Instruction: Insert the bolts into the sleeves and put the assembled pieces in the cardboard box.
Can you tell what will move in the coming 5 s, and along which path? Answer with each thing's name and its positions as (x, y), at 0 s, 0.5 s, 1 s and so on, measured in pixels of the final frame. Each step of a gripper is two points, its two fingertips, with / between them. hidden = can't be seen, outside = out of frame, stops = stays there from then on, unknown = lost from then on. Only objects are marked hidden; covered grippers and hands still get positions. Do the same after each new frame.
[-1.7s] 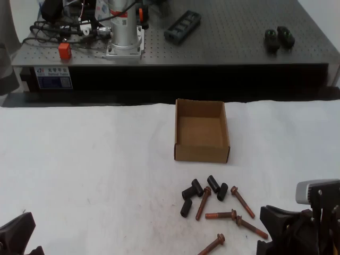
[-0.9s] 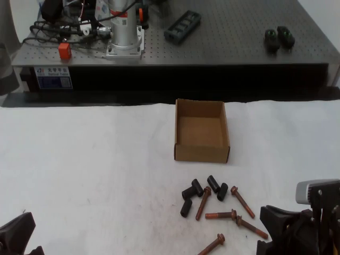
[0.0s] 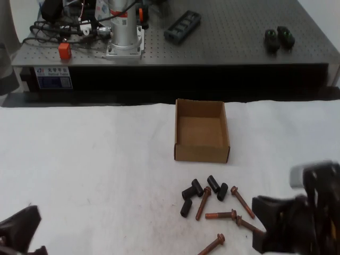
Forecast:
rusty bolt: (242, 201) (242, 201) (242, 201) (241, 203) (241, 189) (260, 175) (279, 165) (277, 157) (265, 121) (242, 110) (226, 110)
black sleeve: (186, 208) (186, 208) (186, 208) (186, 208) (186, 208) (186, 208) (186, 208) (186, 205) (190, 186) (207, 161) (217, 147)
left gripper: (33, 207)/(38, 212) (54, 220)/(66, 226) (74, 234)/(93, 241) (77, 235)/(96, 242) (103, 214)/(116, 221) (143, 203)/(158, 211) (178, 199)/(194, 209) (179, 204)/(192, 212) (187, 188)/(196, 191) (205, 160)/(212, 167) (216, 145)/(223, 153)
right gripper: (253, 205)/(258, 198) (245, 206)/(253, 199) (237, 207)/(248, 201) (236, 206)/(244, 202) (235, 188)/(243, 185) (255, 171)/(263, 167) (275, 158)/(282, 154) (273, 150)/(280, 145) (260, 114)/(265, 107) (237, 100)/(243, 92) (222, 100)/(228, 90)

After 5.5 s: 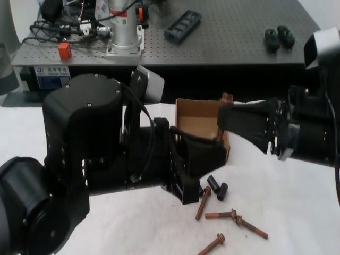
rusty bolt: (222, 127) (201, 136) (196, 118) (192, 130) (191, 134) (191, 134) (191, 134) (191, 134) (191, 134) (191, 134) hidden
black sleeve: (218, 150) (203, 127) (197, 113) (193, 126) (193, 131) (193, 131) (193, 131) (193, 131) (193, 131) (193, 131) hidden
rusty bolt: (251, 227) (251, 227) (251, 227) (251, 227) (251, 227) (251, 227) (251, 227) (251, 227) (252, 220) (281, 201) (285, 194)
left gripper: (217, 147)/(224, 156) (201, 126)/(209, 132) (193, 113)/(201, 115) (187, 125)/(197, 128) (182, 118)/(196, 123) (169, 93)/(183, 97) (145, 132)/(155, 134) (138, 136)/(149, 138) (155, 160)/(167, 162) (180, 180)/(189, 185) (186, 199)/(192, 205)
right gripper: (218, 119)/(224, 110) (240, 144)/(248, 133) (275, 181)/(284, 169) (271, 174)/(280, 167) (265, 179)/(276, 174) (253, 215)/(268, 213) (244, 233)/(256, 224) (245, 235)/(256, 227) (248, 222)/(256, 216) (276, 197)/(284, 192) (279, 188)/(287, 182)

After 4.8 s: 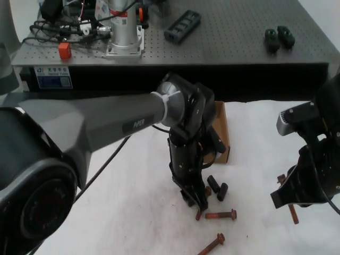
rusty bolt: (288, 199) (280, 188) (236, 113) (217, 116) (215, 128) (213, 128) (212, 73) (195, 52) hidden (199, 135) (199, 136)
black sleeve: (189, 193) (191, 197) (195, 168) (211, 166) (209, 164) (204, 157) (204, 101) (196, 53) hidden (200, 132) (200, 133)
left gripper: (185, 197)/(192, 205) (188, 201)/(193, 206) (193, 169)/(199, 175) (211, 164)/(217, 173) (209, 162)/(215, 170) (204, 154)/(211, 161) (204, 97)/(211, 103) (195, 50)/(203, 54) (195, 88)/(203, 91) (193, 129)/(203, 131) (170, 145)/(179, 147)
right gripper: (283, 192)/(291, 186) (275, 182)/(282, 176) (232, 110)/(238, 102) (212, 111)/(218, 102) (211, 126)/(217, 117) (213, 138)/(218, 127) (252, 124)/(258, 112) (282, 107)/(290, 95) (285, 111)/(293, 98) (287, 132)/(293, 121) (263, 158)/(273, 147)

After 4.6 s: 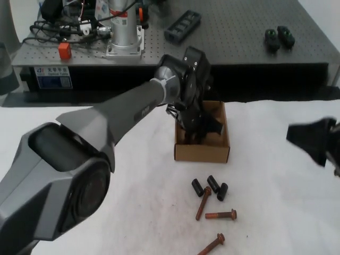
rusty bolt: (203, 203) (203, 203) (203, 203) (203, 203) (203, 203) (203, 203) (204, 203) (205, 202) (203, 188) (195, 127) (191, 90)
black sleeve: (223, 192) (224, 193) (225, 193) (224, 194) (227, 199) (237, 190) (249, 175) (263, 155) (257, 158) (228, 176) (206, 174)
black sleeve: (198, 188) (198, 188) (198, 188) (198, 188) (198, 188) (198, 188) (198, 188) hidden hidden hidden (204, 178)
left gripper: (193, 137)/(202, 139) (165, 147)/(173, 149) (136, 157)/(144, 159) (131, 161)/(139, 164) (139, 166)/(151, 166) (163, 177)/(176, 178) (188, 188)/(202, 192) (201, 197)/(211, 203) (200, 185)/(207, 190) (194, 118)/(200, 123) (190, 76)/(196, 82)
right gripper: (287, 138)/(293, 127) (257, 163)/(269, 153) (227, 188)/(244, 178) (228, 204)/(241, 194) (227, 207)/(237, 202) (236, 197)/(244, 193) (247, 181)/(255, 178) (260, 162)/(268, 158) (254, 166)/(262, 161) (223, 183)/(230, 176) (200, 181)/(206, 173)

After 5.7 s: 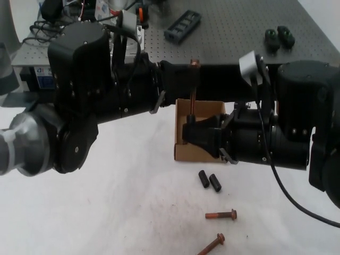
rusty bolt: (193, 89) (193, 90) (218, 89) (219, 102) (213, 120) (206, 137) (205, 141) stops
black sleeve: (191, 126) (193, 105) (218, 87) (219, 98) (212, 117) (205, 135) (203, 139) stops
rusty bolt: (211, 247) (211, 247) (211, 247) (210, 246) (209, 245) (208, 244) (188, 212) (163, 171) (138, 131) (151, 88) (174, 74)
black sleeve: (215, 183) (215, 183) (215, 183) hidden hidden hidden hidden hidden (214, 184) (221, 143) (202, 144)
black sleeve: (204, 178) (204, 178) (204, 178) hidden hidden hidden hidden hidden (191, 182) stops
left gripper: (193, 73)/(199, 79) (193, 73)/(200, 80) (189, 122)/(199, 131) (193, 163)/(203, 172) (200, 199)/(209, 208) (207, 235)/(215, 245) (188, 207)/(196, 215) (163, 163)/(172, 168) (137, 119)/(147, 122) (152, 71)/(159, 76) (176, 56)/(182, 61)
right gripper: (184, 135)/(190, 127) (187, 114)/(193, 106) (213, 93)/(220, 86) (215, 96)/(223, 91) (208, 107)/(218, 102) (202, 117)/(213, 113) (204, 138)/(215, 134) (208, 162)/(217, 158) (212, 186)/(220, 182) (217, 151)/(224, 144) (197, 153)/(203, 144)

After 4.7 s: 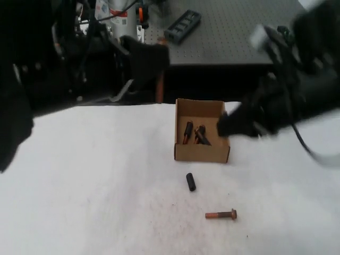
rusty bolt: (160, 71) (183, 76) (188, 83) (189, 83) (197, 86) (220, 89) (212, 128) (217, 133) hidden hidden (218, 134)
black sleeve: (224, 123) (188, 159) (183, 141) (185, 129) (195, 105) (221, 82) (211, 123) (216, 129) hidden hidden (218, 130)
rusty bolt: (222, 215) (222, 215) (222, 215) (222, 215) (222, 215) (222, 215) (222, 215) (222, 215) (222, 215) (216, 212) (189, 195)
left gripper: (161, 52)/(168, 57) (185, 58)/(191, 64) (189, 65)/(195, 71) (191, 65)/(198, 71) (190, 75)/(198, 81) (180, 109)/(192, 119) (171, 170)/(183, 185) (195, 209)/(208, 217) (217, 209)/(224, 222) (213, 209)/(217, 217) (186, 193)/(193, 199)
right gripper: (218, 130)/(225, 123) (182, 168)/(188, 159) (178, 150)/(184, 141) (179, 138)/(185, 129) (188, 112)/(195, 104) (214, 86)/(222, 80) (206, 126)/(215, 121) (212, 110)/(225, 108) (229, 93)/(245, 92) (233, 104)/(247, 102) (233, 118)/(249, 116)

